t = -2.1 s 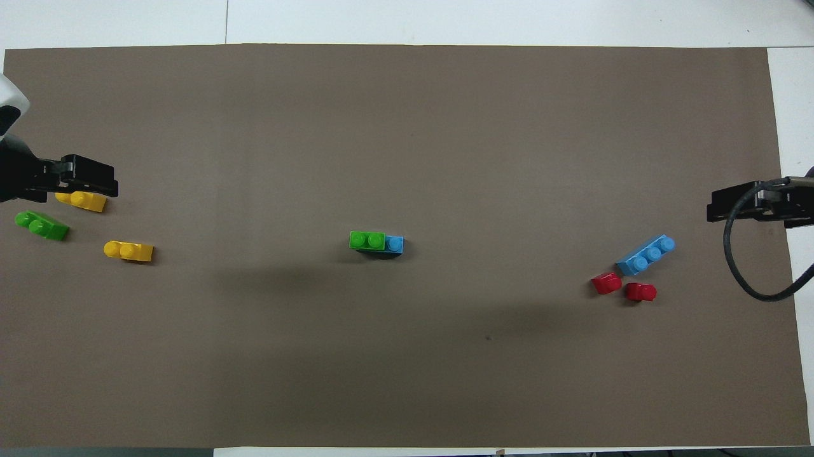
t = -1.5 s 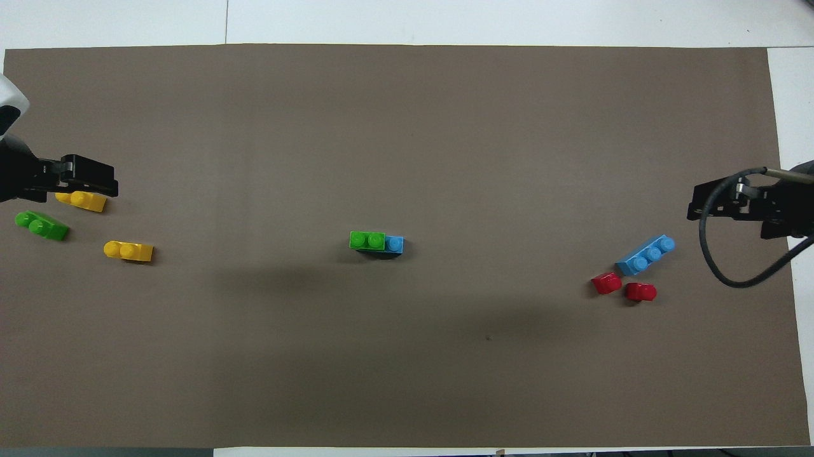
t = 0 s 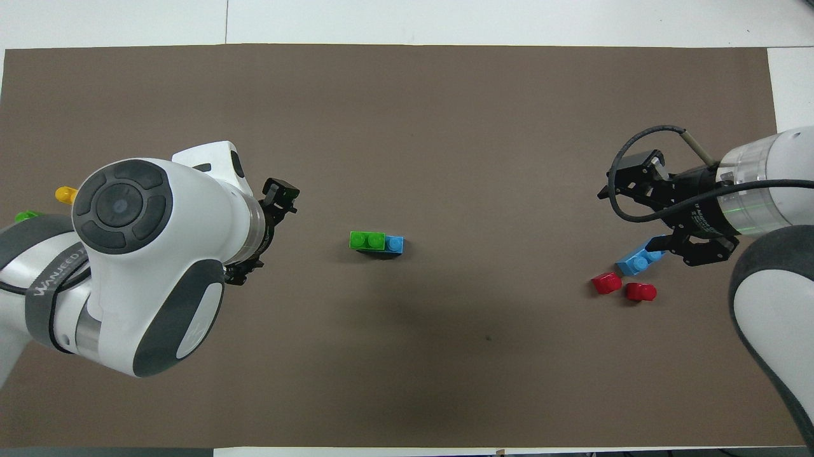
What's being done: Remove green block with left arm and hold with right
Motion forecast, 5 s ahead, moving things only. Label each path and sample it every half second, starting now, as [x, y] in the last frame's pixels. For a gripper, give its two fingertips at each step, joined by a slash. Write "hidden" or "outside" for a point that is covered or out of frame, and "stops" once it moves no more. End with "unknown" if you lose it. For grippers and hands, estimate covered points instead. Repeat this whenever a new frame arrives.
robot's left gripper: [284, 207]/[255, 257] [282, 206]/[253, 256] [282, 205]/[253, 256] [273, 201]/[246, 252] [270, 195]/[243, 247] [266, 192]/[240, 244] [266, 191]/[241, 243] [267, 191]/[242, 244] [285, 204]/[280, 261] [325, 224]/[332, 278] [349, 230]/[358, 279]
robot's right gripper: [648, 242]/[603, 194] [642, 241]/[600, 192] [642, 241]/[600, 192] [623, 239]/[588, 184] [617, 239]/[585, 183] [617, 239]/[585, 183] [547, 241]/[533, 181] [487, 254]/[481, 201] [484, 256]/[478, 204] [462, 253]/[458, 202] [437, 260]/[432, 211]

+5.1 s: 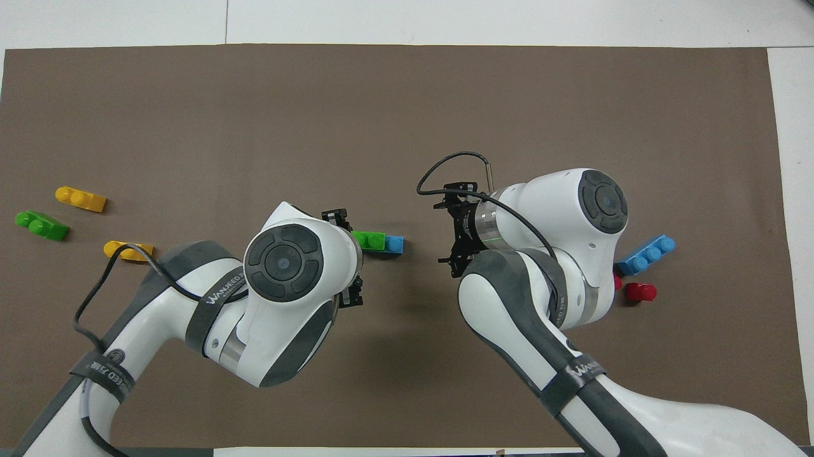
green block: [368, 241] [368, 241] [368, 241] [368, 241] [368, 238] [367, 237] [329, 225] [268, 207] [189, 190] [152, 174] [151, 166]
long blue block: [378, 245] [378, 245] [378, 245] [378, 244] [378, 241] [378, 240] [411, 225] [465, 202] [550, 204] [599, 217] [604, 225]
robot's left gripper: [351, 229]/[361, 278] [352, 227]/[363, 275] [353, 222]/[365, 269] [355, 221]/[367, 266] [357, 219]/[368, 261] [362, 227]/[364, 245] [340, 216]/[343, 235] [268, 195]/[267, 216] [175, 180]/[168, 199] [147, 165]/[139, 182] [150, 153]/[142, 168]
robot's right gripper: [432, 260]/[428, 213] [414, 265]/[411, 219] [402, 265]/[400, 220] [396, 250]/[397, 231] [396, 248]/[396, 232] [395, 248]/[396, 232] [392, 244]/[393, 228] [456, 216]/[454, 199] [575, 202]/[571, 185] [621, 221]/[616, 205] [621, 225]/[617, 209]

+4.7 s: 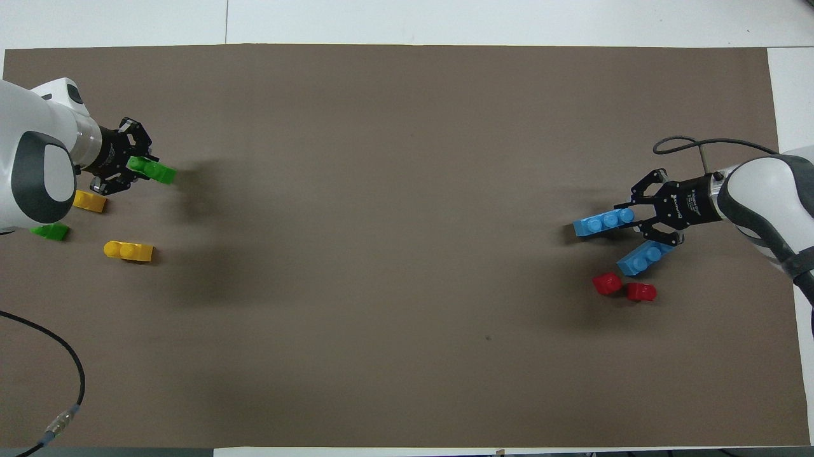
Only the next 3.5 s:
robot's left gripper: [150, 158]/[142, 174] [148, 151]/[141, 166] [159, 136]/[136, 172] [138, 130]/[100, 161] [111, 151]/[55, 173] [82, 184]/[13, 201] [89, 186]/[21, 202] [78, 193]/[7, 210]
robot's right gripper: [622, 224]/[617, 208] [622, 228]/[615, 204] [626, 231]/[614, 191] [650, 215]/[626, 169] [729, 209]/[669, 179] [775, 205]/[702, 198] [776, 205]/[703, 199] [775, 214]/[702, 208]

